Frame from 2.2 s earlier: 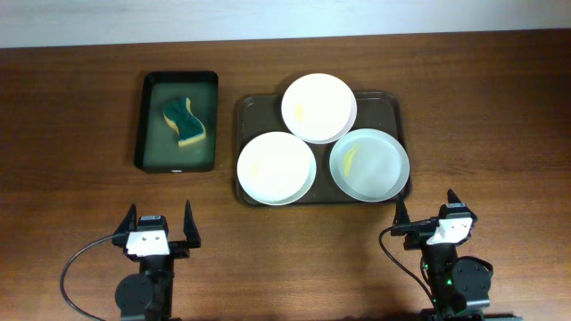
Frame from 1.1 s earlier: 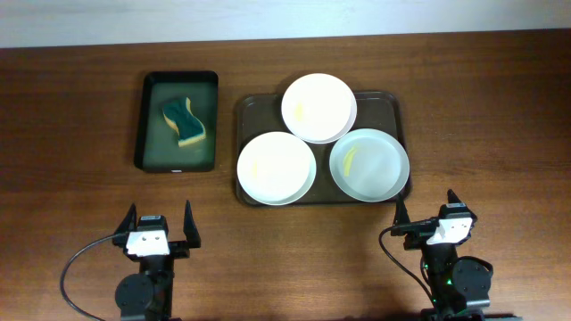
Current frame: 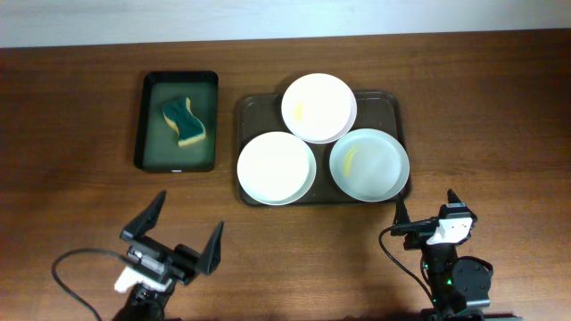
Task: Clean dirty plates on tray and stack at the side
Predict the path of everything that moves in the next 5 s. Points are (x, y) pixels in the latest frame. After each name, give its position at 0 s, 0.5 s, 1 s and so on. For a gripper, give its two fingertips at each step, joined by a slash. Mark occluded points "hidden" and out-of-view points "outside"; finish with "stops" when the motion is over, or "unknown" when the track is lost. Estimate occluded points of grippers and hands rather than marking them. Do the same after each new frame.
robot's left gripper: (164, 191)/(218, 218) (138, 143)/(192, 155) (154, 120)/(198, 116) (139, 100)/(181, 85) (159, 114)/(194, 102) (174, 122)/(193, 115) (169, 136)/(204, 123) (180, 135)/(197, 128) (171, 112)/(177, 110) (163, 136)/(198, 124) (188, 135)/(197, 131)

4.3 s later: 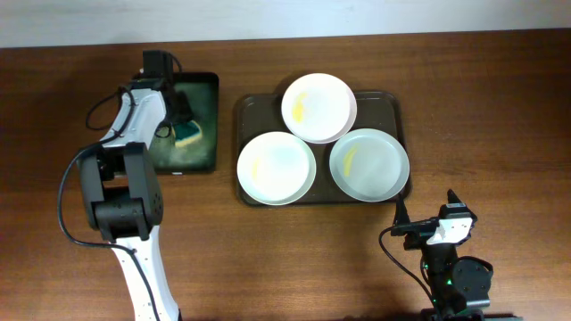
green and yellow sponge: (184, 126) (184, 126) (184, 126) (184, 126) (170, 86) (171, 102) (171, 112) (171, 122) (166, 98) (203, 118) (252, 151)
robot's left gripper: (159, 125)/(189, 115) (191, 134)/(192, 134) (177, 128)/(200, 119) (187, 126)/(187, 126) (169, 86)/(169, 86) (175, 103)/(175, 103) (174, 112)/(175, 112) (165, 104)/(165, 104) (166, 88)/(166, 88) (253, 137)/(253, 137) (271, 161)/(272, 161)

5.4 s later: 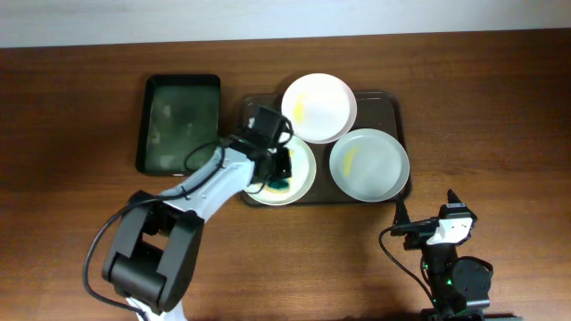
robot's left gripper: (278, 168)/(278, 168) (266, 166)/(297, 160) (254, 147)/(288, 141) (217, 158)/(258, 146) (217, 159)/(258, 148) (216, 165)/(257, 153) stops
robot's right gripper: (400, 195)/(447, 191) (400, 194)/(447, 191) (400, 195)/(447, 191) (371, 209)/(409, 185) (409, 236)/(461, 190) (383, 189)/(422, 142) (372, 125)/(393, 124) (330, 141)/(352, 140) (311, 147)/(331, 142) (308, 141)/(326, 136) (307, 151)/(323, 147)

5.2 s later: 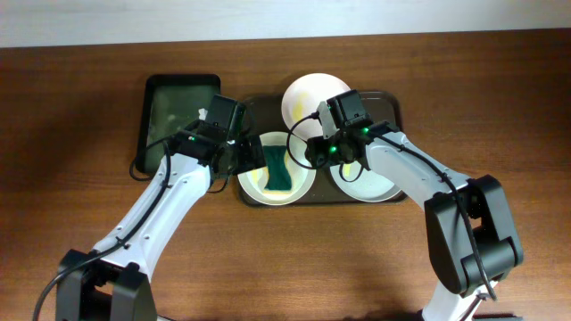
green and yellow sponge: (277, 169) (277, 169) (277, 169) (278, 169) (276, 170) (270, 169) (252, 157) (269, 154) (271, 168) (258, 166) (248, 164)
white plate: (277, 168) (277, 168) (277, 168) (277, 168) (276, 167) (272, 167) (269, 166) (270, 167) (269, 165) (257, 163) (247, 161)
pale pink plate: (319, 108) (319, 108) (319, 108) (319, 108) (318, 108) (316, 108) (313, 107) (312, 107) (311, 107) (303, 105) (295, 104)
light blue plate: (369, 165) (369, 165) (369, 165) (369, 165) (368, 165) (365, 165) (361, 165) (360, 165) (359, 165) (350, 164) (343, 163)
dark brown serving tray: (322, 148) (322, 148) (322, 148) (322, 148) (321, 148) (318, 147) (313, 147) (312, 147) (312, 146) (303, 145) (295, 144)
robot's left gripper: (215, 166)/(257, 154) (215, 166)/(257, 154) (229, 165)/(250, 158) (261, 168)/(282, 164) (271, 169)/(288, 167) (268, 168)/(268, 168) (233, 157)/(233, 157) (272, 149)/(272, 149) (270, 166)/(270, 166) (253, 164)/(253, 164) (240, 162)/(240, 162)
robot's right gripper: (306, 156)/(322, 152) (302, 164)/(316, 161) (309, 162)/(312, 162) (309, 163)/(312, 162) (310, 163)/(312, 163) (309, 164)/(311, 164) (306, 162)/(306, 162) (307, 162)/(307, 162) (308, 162)/(308, 162) (308, 161)/(308, 161) (293, 154)/(303, 152)

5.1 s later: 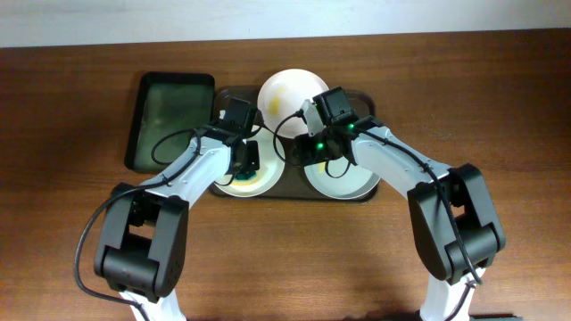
green and yellow sponge: (246, 164) (246, 164) (241, 162) (233, 159) hidden (169, 128) (172, 129) stops
white plate: (246, 160) (247, 160) (249, 160) (251, 160) (253, 159) (253, 118) (252, 99) (311, 98) (400, 99) (430, 116) (429, 133)
robot's left gripper: (240, 162)/(240, 162) (242, 162)/(242, 162) (239, 161)/(239, 161) (214, 155)/(214, 155) (191, 122)/(191, 122) (149, 127)/(149, 127) (165, 124)/(165, 124) stops
robot's right gripper: (291, 154)/(303, 151) (274, 162)/(288, 158) (284, 157)/(285, 157) (287, 159)/(287, 159) (288, 144)/(288, 144) (289, 90)/(289, 90) (267, 77)/(267, 77) (297, 87)/(297, 87) (447, 100)/(447, 100) (453, 126)/(479, 142) (378, 108)/(395, 109)

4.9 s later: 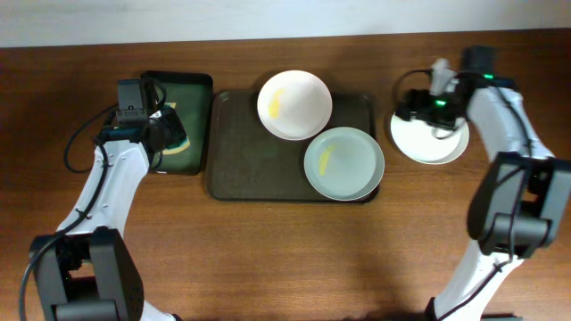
white plate: (429, 133) (429, 133) (429, 133) (431, 132) (441, 130) stops
pale pink plate: (294, 105) (294, 105) (294, 105) (299, 106) (314, 107) stops
light blue plate: (344, 163) (344, 163) (344, 163) (347, 164) (362, 166) stops
dark brown serving tray: (292, 145) (292, 145) (292, 145) (298, 147) (316, 149) stops
robot's left gripper: (166, 128)/(166, 128) (166, 128)/(166, 128) (166, 128)/(166, 128) (166, 128)/(166, 128) (166, 128)/(166, 128) (166, 125)/(166, 125) (170, 121)/(170, 121) (173, 123)/(173, 123) (168, 129)/(168, 129) (165, 133)/(165, 133) (169, 142)/(169, 142)
robot's right gripper: (396, 112)/(423, 118) (366, 117)/(375, 117) (371, 130)/(375, 130) (379, 129)/(379, 129) (396, 130)/(396, 130) (387, 107)/(401, 107) (296, 112)/(313, 108) (291, 114)/(311, 112) (312, 103)/(338, 102) (347, 104)/(372, 107) (340, 108)/(365, 111)

